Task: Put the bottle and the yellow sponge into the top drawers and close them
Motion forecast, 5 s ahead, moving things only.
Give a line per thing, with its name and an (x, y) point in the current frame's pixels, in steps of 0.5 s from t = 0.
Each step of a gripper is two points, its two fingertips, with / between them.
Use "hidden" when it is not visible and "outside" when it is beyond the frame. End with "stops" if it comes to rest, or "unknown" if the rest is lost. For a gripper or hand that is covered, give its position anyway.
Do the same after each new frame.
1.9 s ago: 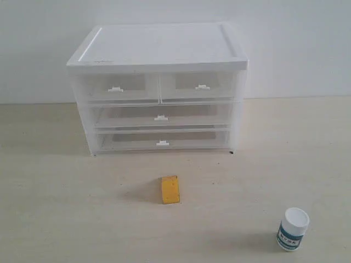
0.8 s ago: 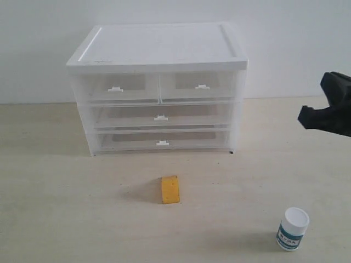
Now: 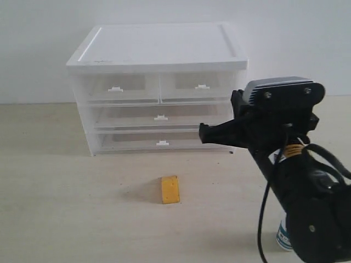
small clear plastic drawer: (198, 83) (198, 83) (198, 83) (198, 83) (198, 83) (198, 83) (198, 83) (199, 87) (200, 91) (202, 95) (203, 99)
robot's right gripper: (237, 95)/(237, 95) (210, 109)/(210, 109) (195, 102)/(205, 101) (194, 92)/(230, 91) (188, 83)/(225, 78) (185, 97)/(219, 91) (190, 89)/(224, 85) (198, 87)/(215, 85) (195, 90)/(209, 88) (195, 101)/(210, 99) (196, 111)/(212, 109)

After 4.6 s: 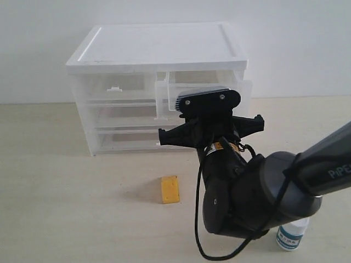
white bottle with teal label: (292, 229) hidden hidden hidden hidden (292, 229) (292, 229) (292, 229) (292, 229) (295, 224) (293, 195)
small clear plastic drawer: (202, 95) (203, 99) (204, 103) stops
robot's right gripper: (194, 103)/(210, 101) (196, 112)/(212, 110) (181, 115)/(222, 110) (177, 139)/(199, 132) (160, 146)/(161, 145) (195, 230)/(195, 229) (288, 209)/(289, 204) (292, 231)/(311, 192) (274, 244)/(295, 208) (291, 236)/(298, 219) (294, 213)/(300, 193)

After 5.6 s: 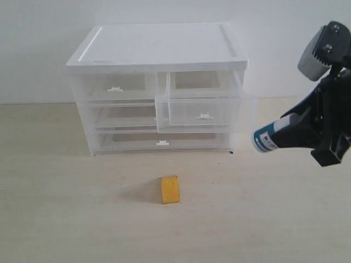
white bottle with teal label: (277, 133) (248, 69) (222, 64) (217, 78) (212, 92) (207, 106) (210, 109) (210, 109) (210, 109) (210, 109) (209, 106)
robot's right gripper: (274, 142)/(282, 125) (237, 71)/(247, 60) (216, 62)/(227, 61) (195, 64)/(207, 62) (191, 80)/(203, 78) (187, 80)/(206, 77) (207, 56)/(215, 54) (251, 56)/(252, 56) (233, 104)/(233, 104) (210, 123)/(210, 123) (208, 111)/(208, 111)

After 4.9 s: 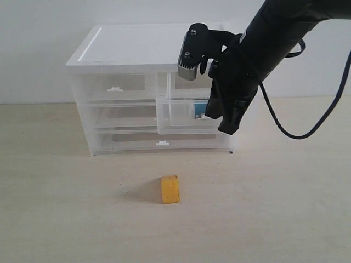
white bottle with teal label: (210, 109) (207, 93) (206, 84) stops
small clear plastic drawer: (205, 106) (201, 93) (199, 85) stops
robot's right gripper: (210, 114)/(210, 114) (204, 92)/(204, 92) (199, 74)/(199, 74) (199, 76)/(199, 76) (266, 132)/(266, 132) outside outside outside outside outside outside

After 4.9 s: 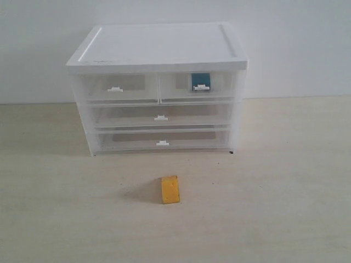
robot's left gripper: outside outside outside outside outside outside outside outside (32, 93)/(34, 93) (72, 98)/(74, 99) (96, 94)/(98, 94)

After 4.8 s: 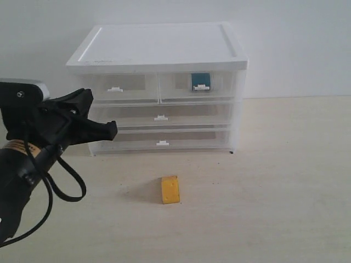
small clear plastic drawer: (119, 85) (119, 85) (119, 85) (119, 85) (119, 85) (119, 85) (119, 85) (119, 85) (117, 88) (113, 93) (110, 101)
robot's left gripper: (87, 94)/(89, 95) (97, 98)/(106, 98) (87, 97)/(118, 98) (95, 96)/(133, 99) (93, 97)/(130, 99) (94, 93)/(130, 93) (88, 86)/(124, 87) (96, 85)/(125, 86) (107, 88)/(123, 89) (101, 98)/(117, 99) (98, 109)/(115, 110)

